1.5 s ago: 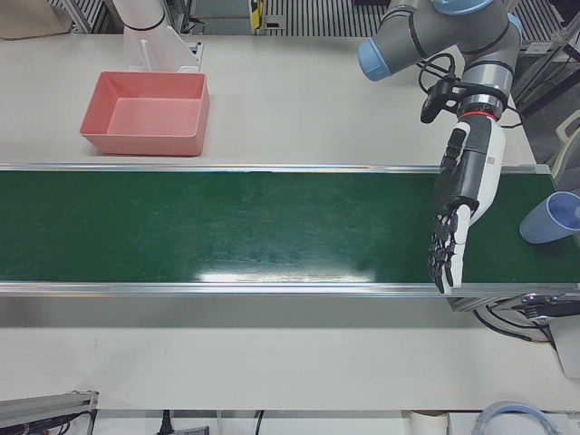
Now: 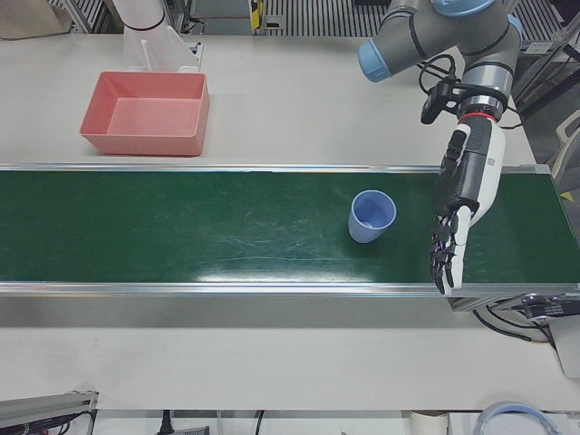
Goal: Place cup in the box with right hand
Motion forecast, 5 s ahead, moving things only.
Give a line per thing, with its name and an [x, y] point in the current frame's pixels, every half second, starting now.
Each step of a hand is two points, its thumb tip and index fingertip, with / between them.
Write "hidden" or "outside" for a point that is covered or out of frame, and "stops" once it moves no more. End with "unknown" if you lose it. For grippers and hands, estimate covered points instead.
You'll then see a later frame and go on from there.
blue plastic cup: [372, 216] [307, 215] [242, 215] [191, 214] [145, 214] [91, 217] [37, 221] [1, 223] hidden hidden hidden

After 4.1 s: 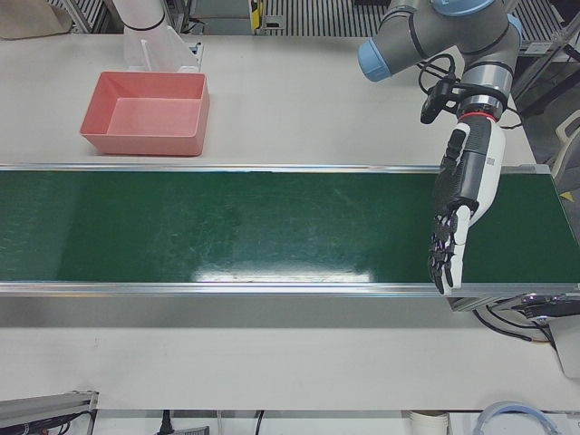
blue plastic cup: hidden hidden hidden hidden hidden hidden hidden [83, 57] [156, 105] [155, 102] [155, 99]
left robot hand: outside outside outside outside outside outside outside [56, 10]/[81, 62] [41, 2]/[70, 57] outside outside

